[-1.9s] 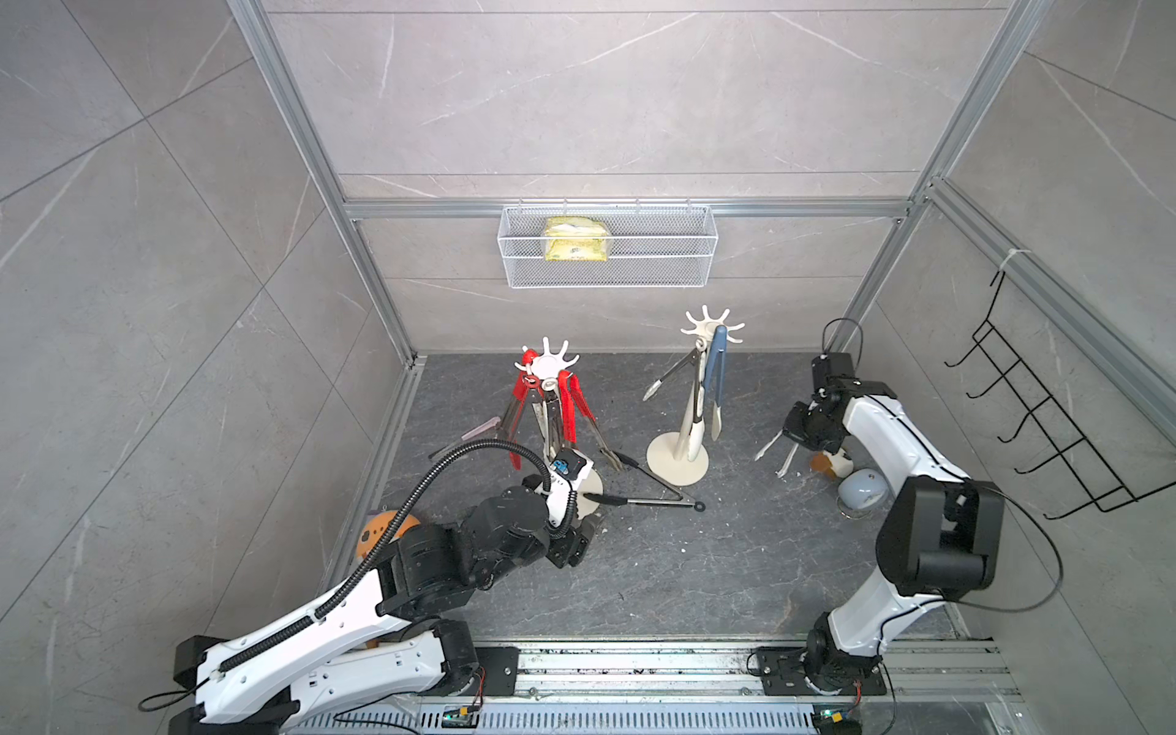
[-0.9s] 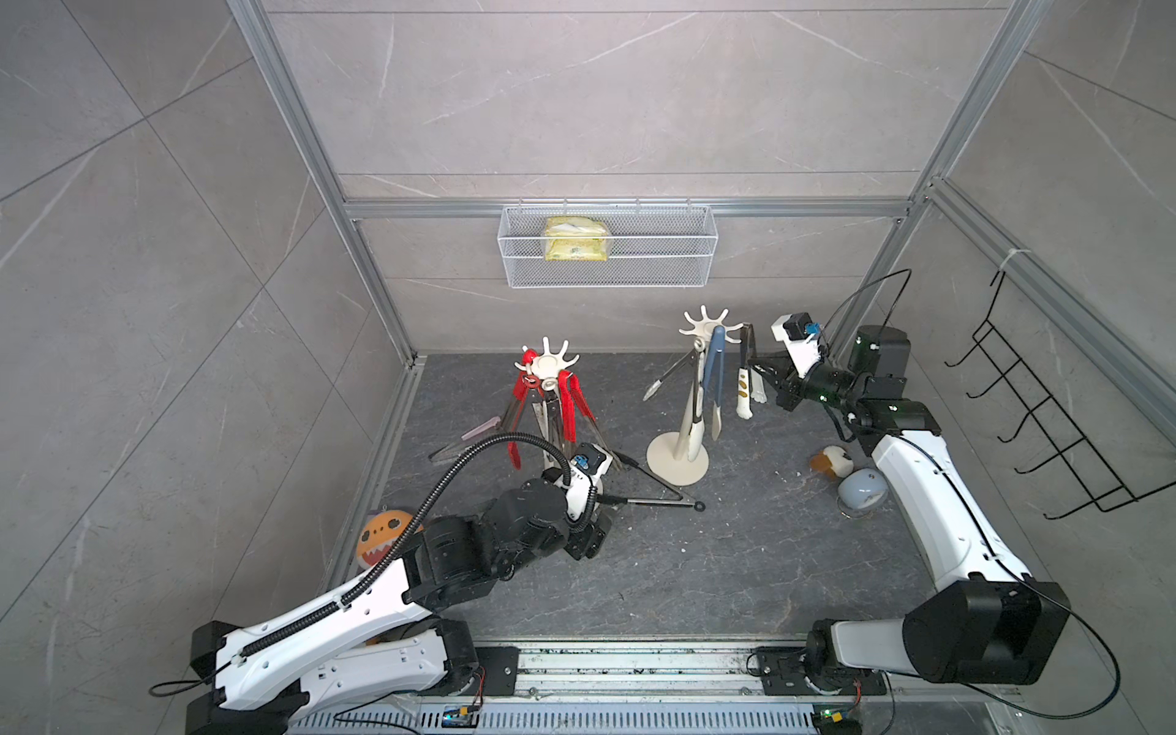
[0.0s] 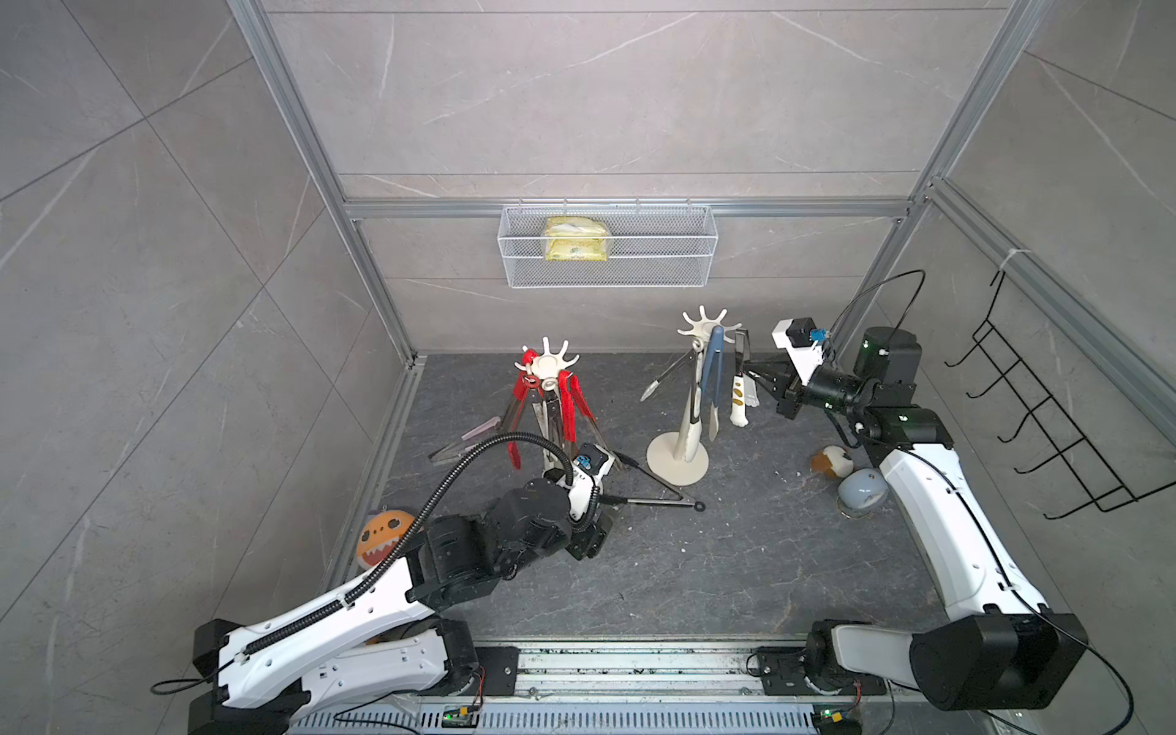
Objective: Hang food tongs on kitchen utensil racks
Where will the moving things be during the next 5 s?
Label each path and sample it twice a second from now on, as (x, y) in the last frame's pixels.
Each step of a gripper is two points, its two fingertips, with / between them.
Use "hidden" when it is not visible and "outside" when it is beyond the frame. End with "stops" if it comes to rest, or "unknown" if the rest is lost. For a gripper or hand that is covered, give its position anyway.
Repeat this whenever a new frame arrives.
robot's left gripper: (586, 480)/(619, 507) (586, 480)/(619, 507) (587, 481)/(620, 508) (588, 480)/(622, 508) (597, 489)/(628, 521) (625, 513)/(647, 540) (634, 510)/(651, 528) (643, 500)/(657, 517) (644, 498)/(655, 513) (640, 498)/(651, 513) (647, 506)/(650, 510)
robot's right gripper: (743, 366)/(744, 364) (739, 370)/(741, 368) (735, 378)/(741, 370) (744, 403)/(759, 394) (744, 486)/(757, 503) (745, 492)/(760, 511) (753, 464)/(768, 473) stops

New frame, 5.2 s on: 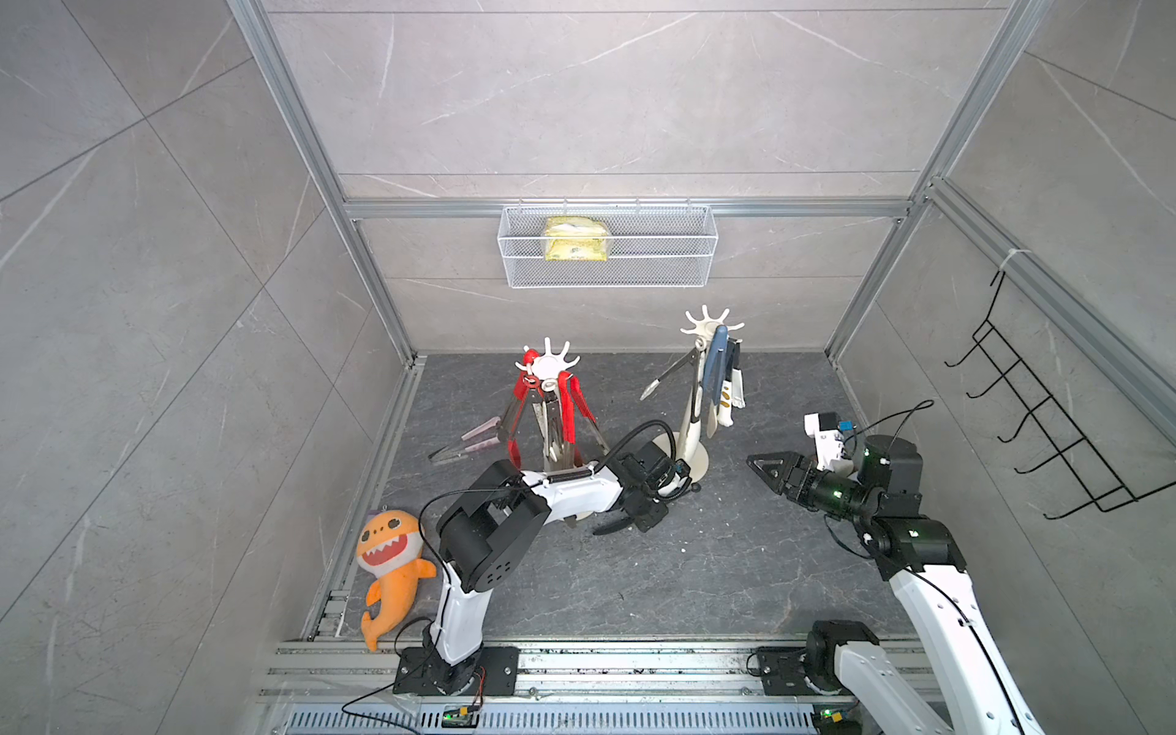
large black-tipped tongs: (639, 496) (650, 515) (658, 518) (666, 524) (667, 527) (667, 527) (667, 527) (668, 528) (670, 531) (693, 535) (745, 518)
robot's left gripper: (652, 511)/(654, 514) (668, 530)/(672, 532) (684, 526)/(688, 527) (685, 526)/(706, 530) (672, 528)/(707, 538) (653, 532)/(687, 552) (636, 543)/(668, 567) (627, 540)/(658, 564) (618, 531)/(650, 557) (610, 516)/(644, 544) (610, 504)/(645, 534)
robot's right gripper: (748, 459)/(762, 467) (755, 464)/(772, 475) (757, 469)/(776, 481) (754, 499)/(775, 515) (747, 525)/(769, 544) (711, 538)/(736, 554) (687, 531)/(712, 546) (681, 520)/(703, 534) (693, 533)/(701, 537) (720, 533)/(725, 535) (771, 513)/(776, 515)

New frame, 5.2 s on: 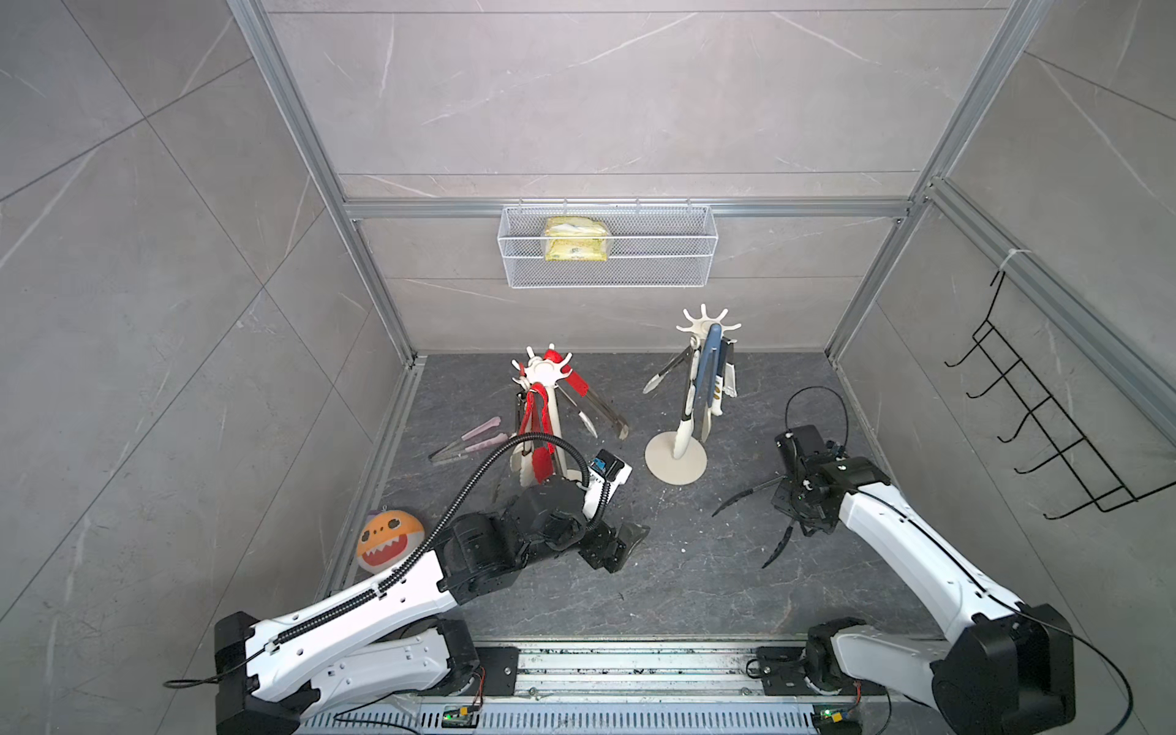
large black-tipped tongs: (768, 509) (796, 421) (747, 400) (654, 437) (595, 463) (587, 463) (586, 463) (589, 467) (582, 459) (573, 449) (571, 449)
robot's left gripper: (610, 501)/(646, 531) (616, 487)/(651, 523) (548, 426)/(600, 460) (441, 413)/(511, 419) (417, 434)/(488, 432) (419, 441)/(489, 436) (425, 442)/(494, 437) (427, 442)/(496, 437) (435, 449)/(502, 442) (416, 457)/(476, 434) (411, 466)/(454, 428)
robot's right gripper: (798, 507)/(803, 510) (831, 412)/(837, 414) (768, 384)/(772, 382) (644, 422)/(646, 418) (596, 439)/(598, 434) (593, 442)/(595, 437) (593, 442)/(595, 437) (598, 449)/(600, 445) (596, 447)/(598, 443) (593, 455)/(600, 444) (590, 450)/(607, 428)

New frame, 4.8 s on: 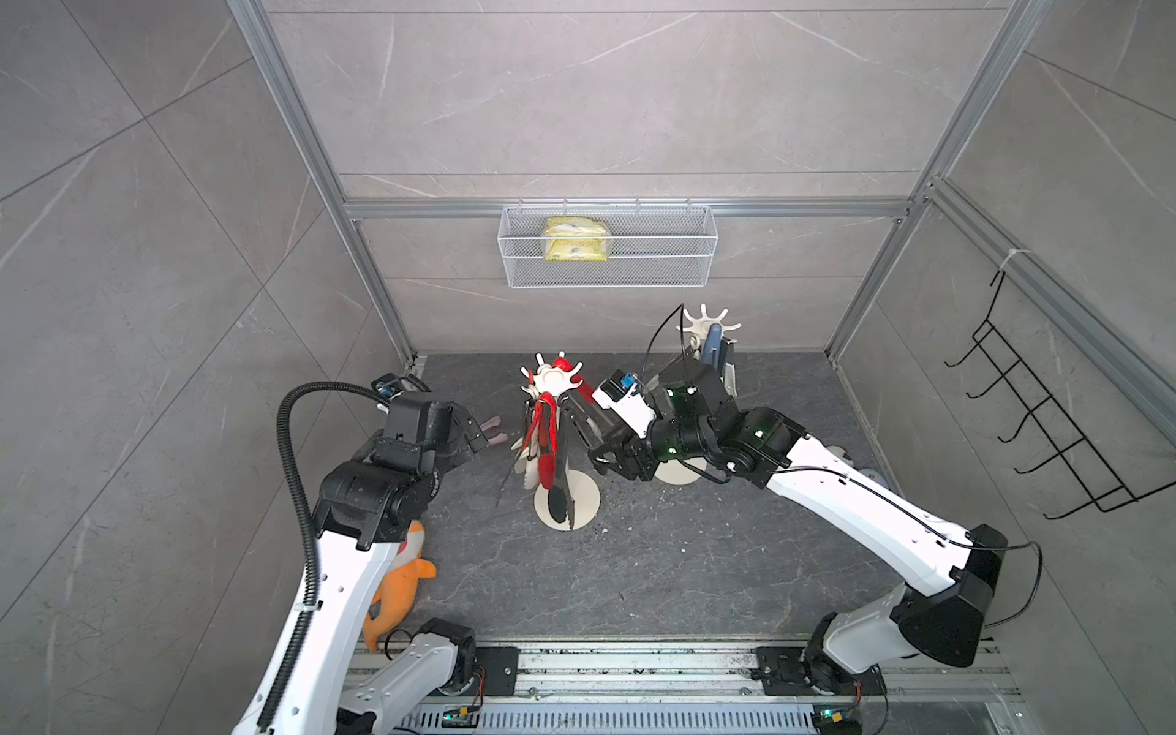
pink-tipped tongs: (469, 441) (469, 441) (469, 441) (469, 441) (469, 441) (469, 439) (467, 430) (459, 397) (468, 354) (476, 310) (509, 290)
robot's left gripper: (412, 454)/(465, 423) (426, 472)/(457, 431) (446, 464)/(462, 423) (460, 457)/(467, 425) (477, 451)/(482, 431) (483, 448)/(485, 438) (482, 446)/(482, 445) (459, 417)/(460, 416) (421, 361)/(422, 360) (453, 319)/(455, 319) (487, 300)/(490, 301)
robot's right gripper: (591, 457)/(603, 439) (598, 439)/(621, 413) (608, 444)/(639, 405) (625, 449)/(656, 407) (632, 456)/(663, 411) (643, 463)/(675, 418) (645, 462)/(678, 417) (647, 461)/(680, 416) (634, 451)/(669, 410) (628, 407)/(663, 371) (626, 361)/(659, 332)

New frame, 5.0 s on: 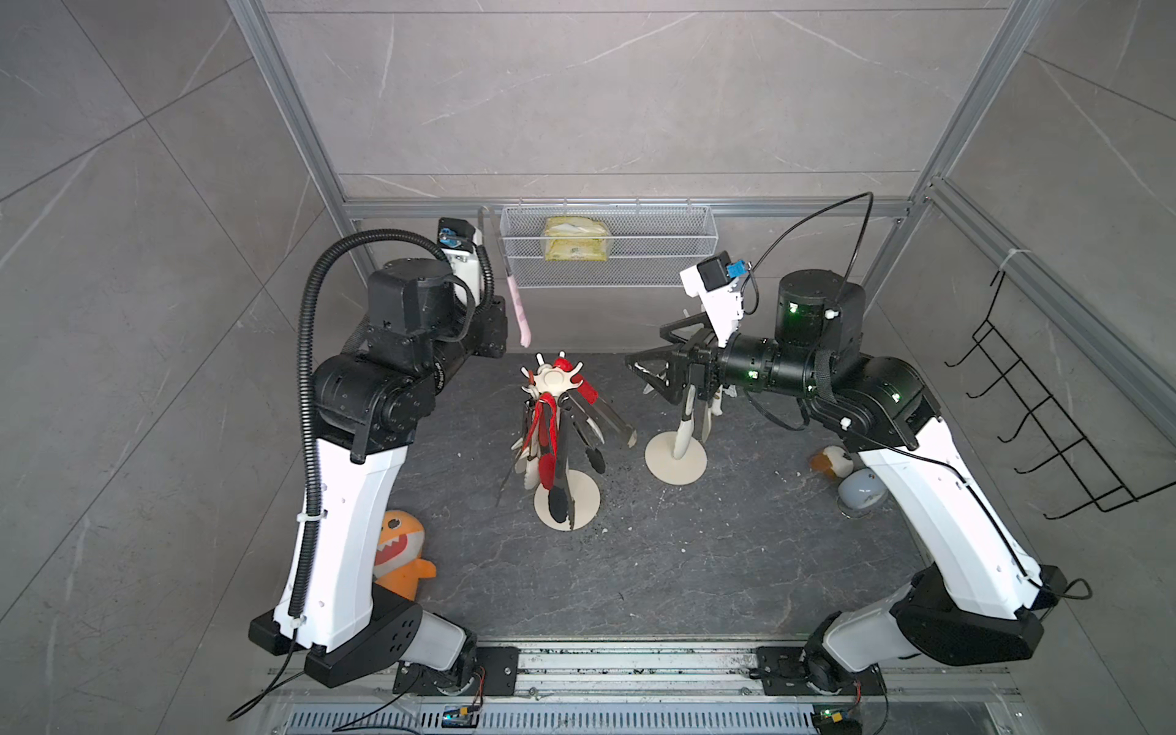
pink-tipped tongs: (509, 290) (612, 287) (632, 298) (638, 294) (640, 300) (641, 302) (641, 303) (645, 306) (636, 321) (618, 343) (600, 364)
robot's left gripper: (487, 300)/(490, 301) (585, 302)/(588, 302) (613, 313)/(615, 313) (622, 311)/(623, 311) (624, 317)/(626, 318) (626, 319)/(628, 320) (620, 321)/(631, 324) (593, 305)/(635, 316) (501, 318)/(568, 317) (427, 371)/(497, 358) (420, 408)/(487, 394)
robot's right gripper: (626, 361)/(659, 332) (616, 354)/(645, 333) (636, 331)/(669, 319) (638, 329)/(666, 319) (639, 329)/(659, 322) (642, 328)/(654, 324) (641, 329)/(649, 326) (646, 331)/(654, 328) (641, 346)/(650, 341) (625, 373)/(634, 366) (613, 391)/(622, 383)

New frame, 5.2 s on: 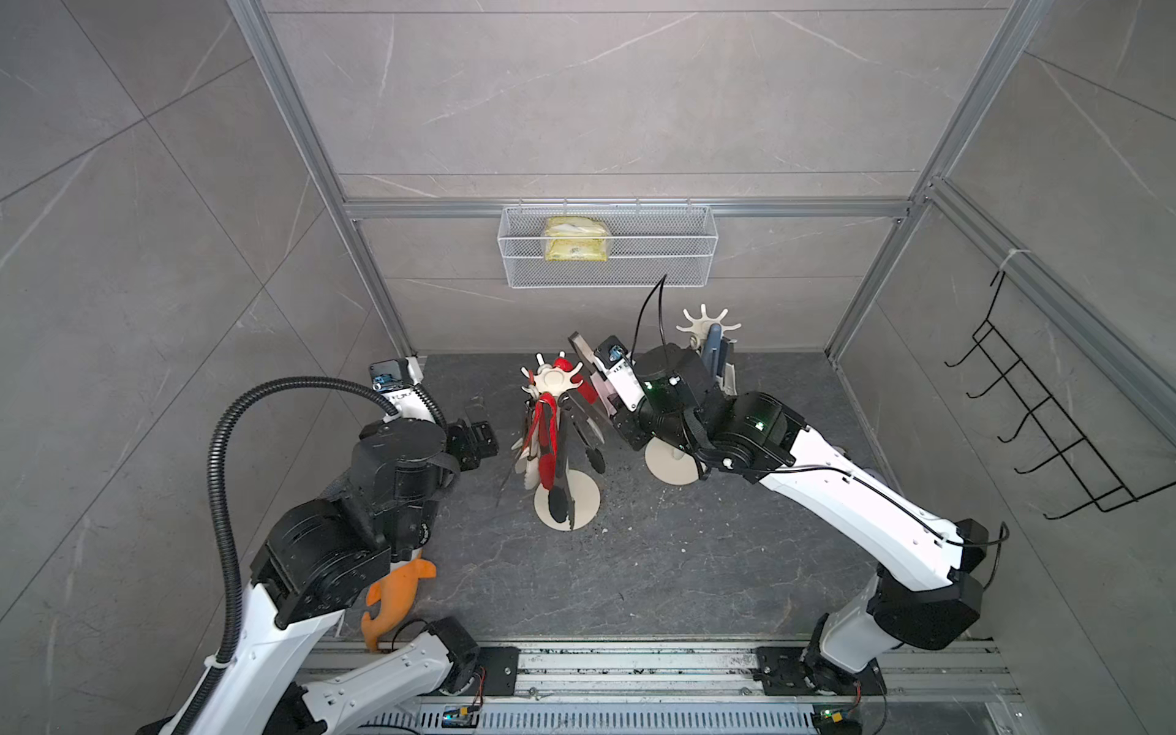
pink-tipped tongs: (594, 371) (594, 386) (589, 403) (587, 415) stops
robot's left gripper: (416, 414)/(483, 399) (417, 415)/(483, 400) (418, 416)/(484, 401) (422, 420)/(488, 405) (422, 431)/(484, 413) (413, 455)/(465, 428) (414, 456)/(462, 430) (422, 452)/(469, 435) (434, 467)/(480, 458) (449, 470)/(493, 465) (447, 470)/(491, 464)
robot's right gripper: (612, 398)/(621, 390) (612, 406)/(621, 398) (611, 416)/(619, 407) (610, 427)/(626, 410) (603, 444)/(647, 399) (658, 426)/(706, 390) (754, 383)/(812, 372) (790, 400)/(835, 414) (776, 428)/(820, 433) (767, 433)/(810, 435) (737, 459)/(778, 455)

